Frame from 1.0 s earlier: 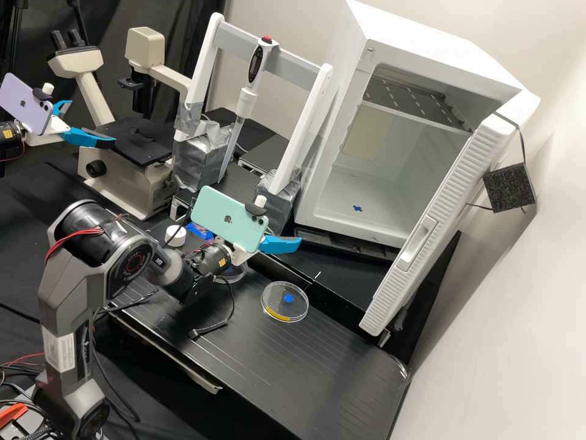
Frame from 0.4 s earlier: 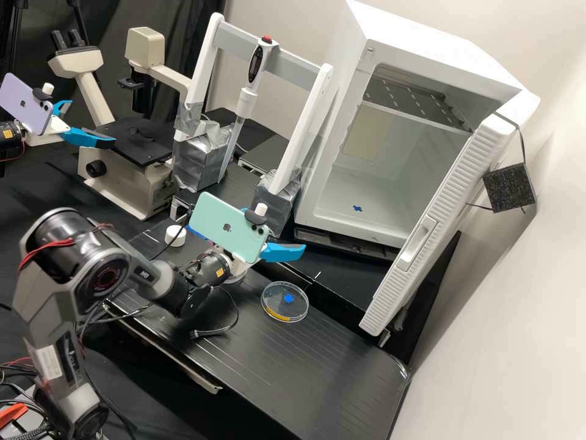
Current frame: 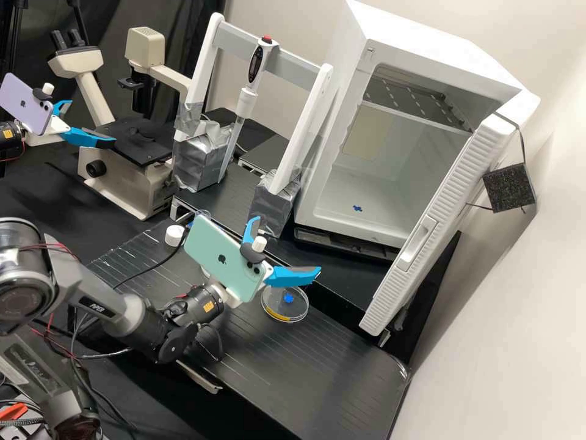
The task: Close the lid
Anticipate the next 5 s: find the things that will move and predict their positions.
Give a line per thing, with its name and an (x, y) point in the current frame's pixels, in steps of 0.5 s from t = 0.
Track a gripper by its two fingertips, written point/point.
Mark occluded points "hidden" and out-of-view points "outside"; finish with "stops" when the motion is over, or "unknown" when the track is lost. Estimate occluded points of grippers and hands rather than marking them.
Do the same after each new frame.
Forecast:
robot's right gripper: (311, 273)/(257, 225) (308, 310)/(257, 255) (311, 323)/(264, 270) (306, 326)/(259, 275) (310, 325)/(262, 275) (308, 326)/(260, 277) (299, 322)/(250, 273) (306, 329)/(258, 279) (304, 322)/(271, 288) (302, 319)/(270, 285) (302, 318)/(269, 285)

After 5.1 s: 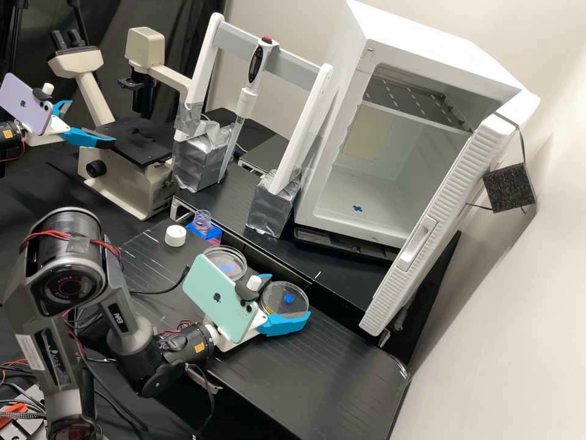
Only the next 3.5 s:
clear petri dish lid: (285, 302) (284, 301) (265, 269) (228, 248) (214, 250) (221, 255) (224, 260) (227, 265)
robot's right gripper: (302, 317)/(269, 284) (301, 317)/(268, 283) (284, 286)/(247, 252) (246, 254)/(202, 235) (231, 254)/(186, 238) (244, 260)/(200, 240) (249, 268)/(206, 249) (259, 281)/(195, 251)

